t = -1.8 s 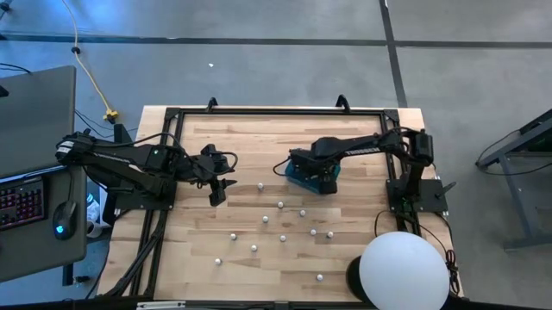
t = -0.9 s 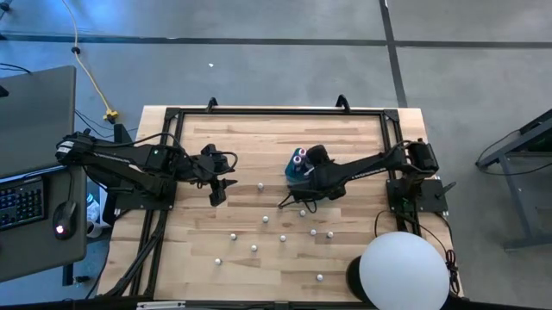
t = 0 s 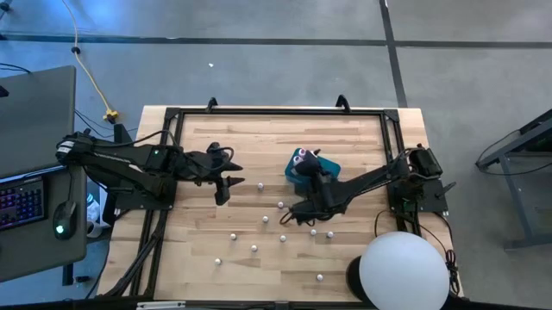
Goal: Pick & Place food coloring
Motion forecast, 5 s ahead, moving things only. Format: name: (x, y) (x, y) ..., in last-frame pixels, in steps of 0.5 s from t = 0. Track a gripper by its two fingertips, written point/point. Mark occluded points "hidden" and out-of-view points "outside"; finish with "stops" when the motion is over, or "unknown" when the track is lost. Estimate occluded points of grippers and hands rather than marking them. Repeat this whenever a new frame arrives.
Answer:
white-capped food coloring bottle: (298, 171) (288, 173) (282, 176) (280, 179) (279, 180) (279, 181) (278, 182) (277, 183) (278, 182) stops
robot's left gripper: (243, 169)/(245, 179) (264, 161)/(267, 171) (277, 166)/(278, 175) (280, 174)/(281, 182) (281, 176)/(282, 185) (281, 176)/(281, 185) (280, 180)/(280, 188) (280, 180)/(280, 194) (283, 181)/(283, 192) stops
robot's right gripper: (313, 154)/(308, 150) (303, 157)/(298, 153) (296, 162)/(292, 158) (291, 166)/(287, 162) (291, 166)/(287, 162) (290, 168)/(287, 164) (289, 172)/(285, 167) (286, 173)/(282, 168) (285, 173)/(281, 168) (285, 176)/(282, 170) (289, 175)/(286, 167)

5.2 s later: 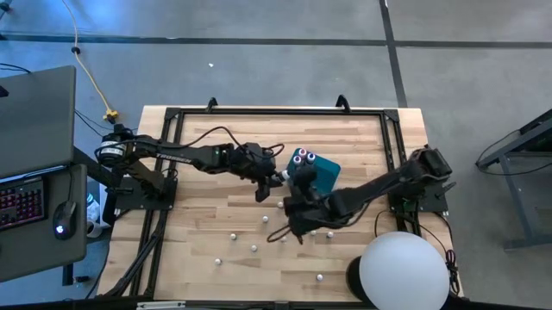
white-capped food coloring bottle: (281, 177) (283, 174) (284, 173) (286, 177) (288, 178) (289, 178) stops
robot's left gripper: (282, 179)/(283, 185) (286, 173)/(287, 180) (284, 174)/(285, 180) (286, 178)/(286, 185) (290, 179)/(289, 186) (291, 179)/(290, 186) (294, 180)/(293, 187) (295, 181)/(294, 187) (291, 185)/(291, 192) stops
robot's right gripper: (292, 178)/(292, 169) (301, 166)/(304, 158) (304, 168)/(306, 159) (297, 180)/(297, 171) (299, 181)/(299, 172) (299, 179)/(299, 171) (300, 180)/(300, 172) (300, 181)/(300, 173) (299, 183)/(299, 176) stops

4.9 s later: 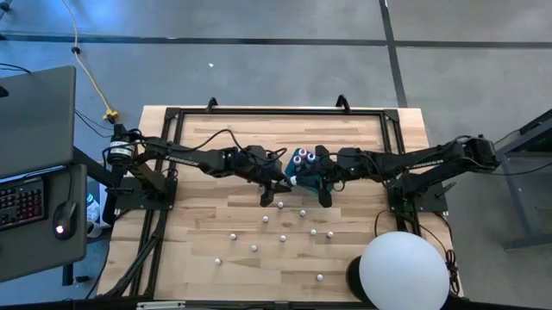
teal holder: (313, 171) (313, 171) (313, 171) (313, 171) (310, 173) (303, 174) stops
white-capped food coloring bottle: (292, 181) (294, 179) (296, 178) (298, 171) (296, 158) stops
robot's left gripper: (292, 185)/(292, 191) (293, 184)/(292, 191) (294, 179)/(293, 189) (293, 174)/(292, 188) (287, 172)/(286, 185) (286, 172)/(285, 186) (286, 172)/(285, 186) (286, 172)/(285, 186) (285, 173)/(284, 186) (269, 181)/(268, 194) (263, 182)/(264, 194)
robot's right gripper: (297, 182)/(297, 176) (297, 180)/(297, 177) (298, 180)/(297, 177) (302, 175)/(302, 172) (315, 162)/(316, 159) (313, 164)/(314, 161) (308, 168)/(309, 166) (303, 162)/(304, 158) (298, 156)/(299, 152) (295, 189)/(295, 184) (298, 215)/(298, 210)

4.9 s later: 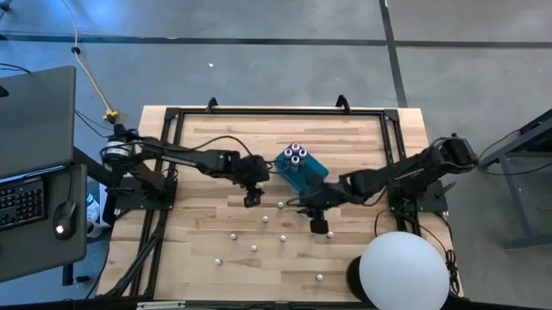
small white-capped vial: (260, 186) hidden hidden hidden hidden hidden hidden hidden hidden (286, 170) (286, 170)
robot's left gripper: (263, 182)/(264, 194) (262, 179)/(264, 191) (261, 183)/(264, 193) (262, 186)/(263, 190) (279, 179)/(279, 183) (288, 168)/(289, 172) (285, 161)/(286, 164) (284, 161)/(286, 164) (284, 161)/(287, 167) (279, 160)/(281, 167) (264, 151)/(266, 160)
robot's right gripper: (297, 212)/(297, 207) (299, 217)/(298, 212) (299, 217)/(298, 212) (298, 215)/(298, 210) (299, 215)/(299, 210) (308, 218)/(308, 213) (309, 221)/(309, 216) (309, 221)/(309, 216) (309, 221)/(309, 216) (309, 221)/(309, 216) (292, 228)/(291, 221)

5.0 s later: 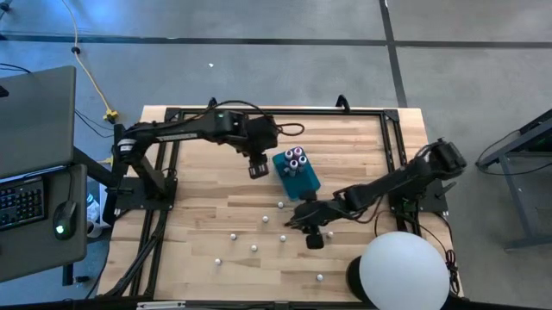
robot's left gripper: (264, 151)/(266, 160) (239, 150)/(240, 160) (232, 159)/(233, 168) (239, 179)/(239, 187) (239, 180)/(239, 188) (241, 179)/(242, 186) (263, 184)/(264, 192) (280, 197)/(280, 204) (281, 200)/(280, 207) (284, 201)/(283, 209) (285, 202)/(284, 207)
robot's right gripper: (292, 228)/(291, 221) (282, 241)/(280, 230) (281, 241)/(279, 233) (279, 231)/(278, 228) (298, 179)/(300, 176) stops

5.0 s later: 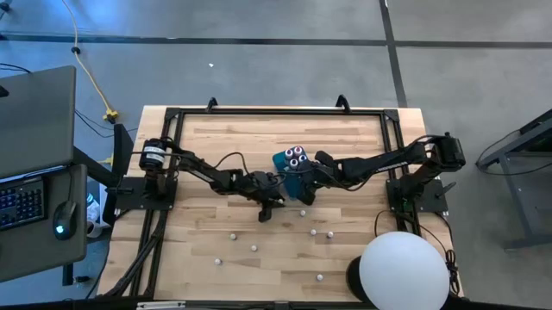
small white-capped vial: (280, 205) (283, 186) (285, 171) hidden hidden hidden (292, 173) hidden hidden (295, 173) (295, 173)
robot's left gripper: (285, 202)/(284, 207) (290, 187)/(290, 192) (290, 170)/(291, 175) (295, 166)/(296, 174) (298, 165)/(299, 173) (291, 174)/(290, 183) (271, 204)/(268, 211) (270, 206)/(267, 215) (268, 210)/(266, 218) stops
robot's right gripper: (298, 181)/(301, 173) (298, 185)/(301, 178) (300, 201)/(301, 196) (302, 215)/(303, 205) (299, 216)/(300, 206) (299, 214)/(300, 210) (297, 181)/(299, 177) (301, 179)/(302, 176) (300, 181)/(303, 174) (296, 194)/(298, 186) (295, 205)/(296, 196)

